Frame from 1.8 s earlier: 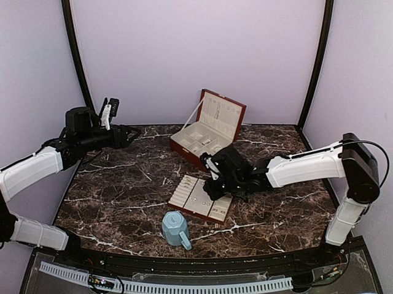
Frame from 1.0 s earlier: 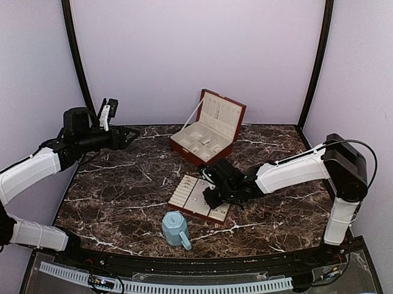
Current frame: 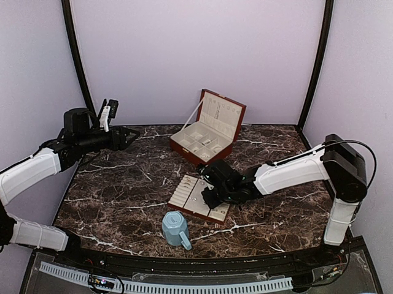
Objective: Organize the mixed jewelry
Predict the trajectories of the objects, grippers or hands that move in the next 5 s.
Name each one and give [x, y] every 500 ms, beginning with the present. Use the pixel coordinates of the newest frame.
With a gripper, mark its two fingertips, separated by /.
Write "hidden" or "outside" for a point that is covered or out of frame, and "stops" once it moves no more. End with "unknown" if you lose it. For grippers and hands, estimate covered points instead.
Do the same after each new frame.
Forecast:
robot's right gripper: [206, 195]/[208, 194] [205, 197]/[207, 195] [204, 197]/[207, 195] [202, 198]/[204, 197] [201, 199]/[203, 198] [199, 200]/[201, 199] [207, 195]/[209, 193] [207, 197]/[209, 196] stops

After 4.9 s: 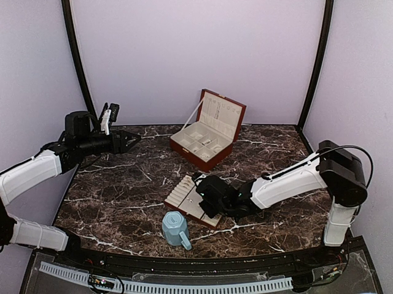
robot's left gripper: [131, 136]/[140, 138] [131, 136]/[140, 138] [131, 136]/[140, 138] [131, 136]/[140, 138] [131, 136]/[140, 138] [134, 138]/[142, 140] [177, 165]/[183, 171] [199, 167]/[205, 172] [202, 172]/[205, 174] [205, 173]/[206, 174] [208, 173]/[208, 173]
robot's right gripper: [206, 198]/[208, 196] [205, 199]/[208, 197] [203, 201]/[206, 198] [200, 203]/[203, 200] [198, 204]/[200, 202] [201, 195]/[203, 194] [208, 169]/[210, 168] stops

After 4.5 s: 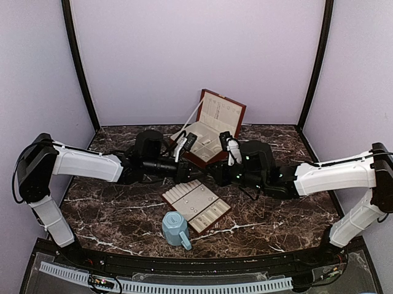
small stud earring: [206, 171] [205, 171] [203, 167] [200, 161] [199, 161] [198, 161] [199, 162] [200, 163] [204, 166] [212, 174] [203, 199]
robot's left gripper: [205, 173]/[206, 174] [208, 173]/[208, 173] [202, 176]/[203, 176] [198, 167]/[199, 167] [199, 166]/[199, 167] [199, 167]/[199, 167] [199, 167]/[200, 168] [199, 168]/[200, 168] [200, 170]/[200, 171] [171, 152]/[175, 156] [133, 131]/[138, 132]
robot's right gripper: [206, 167]/[208, 166] [206, 166]/[209, 166] [208, 152]/[221, 154] [200, 158]/[208, 161] [198, 160]/[202, 162] [197, 160]/[201, 161] [198, 162]/[200, 163] [199, 162]/[201, 163] [201, 158]/[203, 159] [210, 173]/[213, 173] [204, 199]/[206, 198]

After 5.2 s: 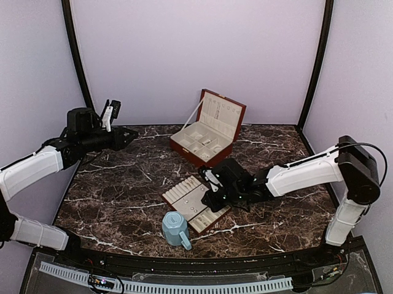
robot's left gripper: [133, 133]/[138, 134] [133, 134]/[137, 135] [133, 134]/[137, 135] [132, 133]/[137, 134] [132, 133]/[136, 135] [132, 133]/[136, 134] [126, 133]/[134, 135] [102, 131]/[118, 131] [96, 132]/[113, 132] [98, 135]/[115, 135] [98, 135]/[115, 136]
robot's right gripper: [203, 201]/[205, 200] [200, 203]/[202, 202] [201, 204]/[203, 203] [200, 205]/[202, 203] [198, 206]/[203, 203] [198, 204]/[206, 199] [207, 187]/[216, 185] [257, 172]/[267, 173] [272, 170]/[278, 171] [270, 172]/[274, 172] [271, 172]/[273, 172]

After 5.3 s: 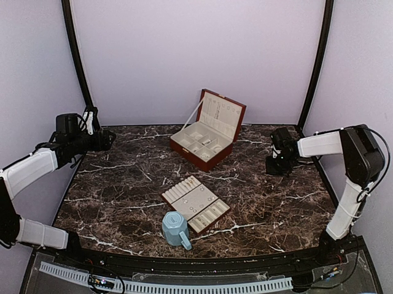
small stud earring: [268, 174] [269, 169] [242, 155] [220, 139] [212, 136] [210, 137] [209, 138] [209, 139] [209, 140] [210, 144] [201, 155]
robot's left gripper: [98, 135]/[115, 136] [102, 136]/[117, 137] [138, 138]/[152, 141] [182, 143]/[194, 149] [198, 140]/[207, 146] [202, 139]/[208, 143] [205, 141]/[209, 144] [207, 143]/[210, 144] [208, 143]/[210, 144] [208, 145]/[210, 146] [197, 155]/[199, 156]
robot's right gripper: [272, 171]/[272, 171] [272, 166]/[272, 166] [243, 156]/[244, 156] [217, 138]/[217, 139] [212, 137]/[212, 137] [209, 139]/[209, 140] [208, 139]/[209, 140] [208, 140]/[208, 140] [208, 140]/[208, 140] [207, 140]/[209, 144] [214, 136]/[219, 141]

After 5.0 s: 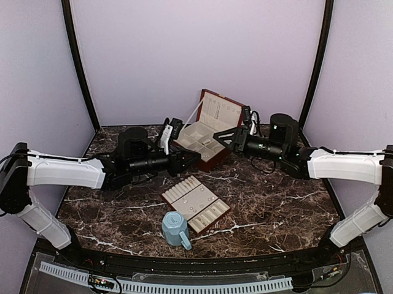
small stud earring: [201, 156] [194, 180] [192, 192] [191, 200] [191, 204] stops
robot's left gripper: [197, 155]/[199, 156] [189, 174]/[191, 176] [190, 189]/[192, 191] [190, 197]/[192, 199] [189, 201]/[191, 202] stops
robot's right gripper: [214, 136]/[219, 141] [222, 147]/[229, 150] [225, 148]/[233, 150] [226, 151]/[234, 153] stops

